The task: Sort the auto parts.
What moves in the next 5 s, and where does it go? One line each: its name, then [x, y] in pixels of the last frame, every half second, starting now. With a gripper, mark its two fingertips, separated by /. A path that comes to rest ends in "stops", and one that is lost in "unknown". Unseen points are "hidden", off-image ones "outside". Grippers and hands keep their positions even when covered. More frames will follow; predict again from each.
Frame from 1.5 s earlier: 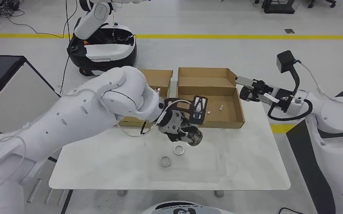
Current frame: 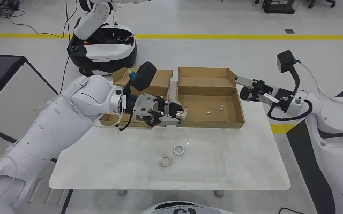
metal flange with bolt holes: [182, 114] [182, 116] [182, 116] [182, 120] [178, 122] [161, 118] [153, 129] [135, 129] [121, 117] [133, 116] [138, 112]
robot's left gripper: [183, 114]/[181, 120] [183, 114]/[181, 120] [183, 114]/[181, 120] [185, 115]/[183, 122] [181, 119]/[176, 127] [166, 114]/[159, 124] [161, 128]/[151, 139] [142, 123]/[126, 133] [137, 114]/[121, 123] [161, 118]/[151, 127] [130, 108]/[114, 117]

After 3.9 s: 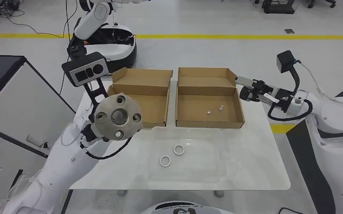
metal flange with bolt holes: [119, 117] [131, 116] [138, 113] [137, 109] [133, 105] [122, 98] [120, 96] [162, 87] [180, 79] [177, 71] [173, 86]
robot's left gripper: [132, 114]/[115, 124] [164, 119]/[155, 128] [134, 108]/[119, 117] [140, 105]/[127, 114] [140, 101]/[127, 109] [130, 96]/[116, 104] [130, 96]/[116, 104] [178, 85]/[173, 89] [180, 73]/[181, 75] [173, 72]/[177, 73] [169, 87]/[173, 88]

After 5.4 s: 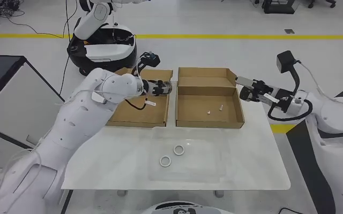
metal flange with bolt holes: [167, 88] [158, 96] [150, 103] [147, 108] [146, 111] [146, 112] [146, 112] hidden hidden hidden hidden
robot's left gripper: [163, 88]/[167, 90] [151, 95]/[155, 98] [146, 103]/[150, 105] [143, 107]/[146, 110] [140, 107]/[149, 114] [136, 90]/[159, 105] [148, 92]/[172, 112] [148, 92]/[172, 112] [155, 93]/[176, 119] [176, 102]/[188, 136] [180, 110]/[188, 145]

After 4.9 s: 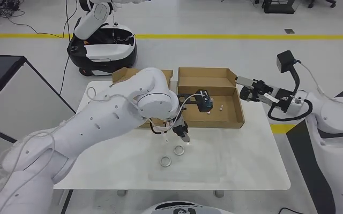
robot's left gripper: [179, 109]/[188, 144] [183, 117]/[186, 153] [183, 121]/[183, 156] [183, 134]/[182, 154] [183, 136]/[183, 151] [183, 137]/[183, 150] [184, 138]/[184, 150] [187, 133]/[185, 146] [186, 134]/[185, 147] [186, 131]/[185, 149] [187, 125]/[184, 156]

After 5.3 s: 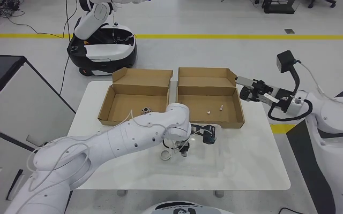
silver metal ring: [179, 145] [179, 145] [179, 145] [179, 145] [179, 145] [180, 146] [180, 146] [180, 145] [181, 144] [177, 142] [188, 127]
robot's left gripper: [187, 128]/[183, 158] [181, 136]/[180, 150] [179, 134]/[179, 149] [179, 135]/[179, 147] [181, 138]/[180, 150] [179, 138]/[179, 149] [179, 138]/[179, 148] [180, 143]/[180, 144] [180, 140]/[180, 141] [178, 137]/[177, 138] [188, 123]/[188, 124]

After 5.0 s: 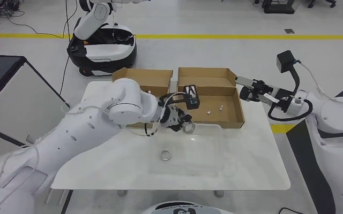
silver metal ring: [188, 127] [178, 128] [162, 122] [157, 128] [138, 127] [115, 113] [119, 107] [119, 104] [119, 102] [122, 105] [125, 108]
robot's left gripper: [188, 123]/[188, 124] [181, 124]/[181, 124] [166, 115]/[165, 116] [168, 122]/[168, 123] [153, 118]/[152, 119] [115, 104]/[114, 105] [131, 98]/[130, 99] [113, 91]/[112, 92] [138, 99]/[137, 100] [138, 101]/[137, 102] [138, 103]/[137, 103]

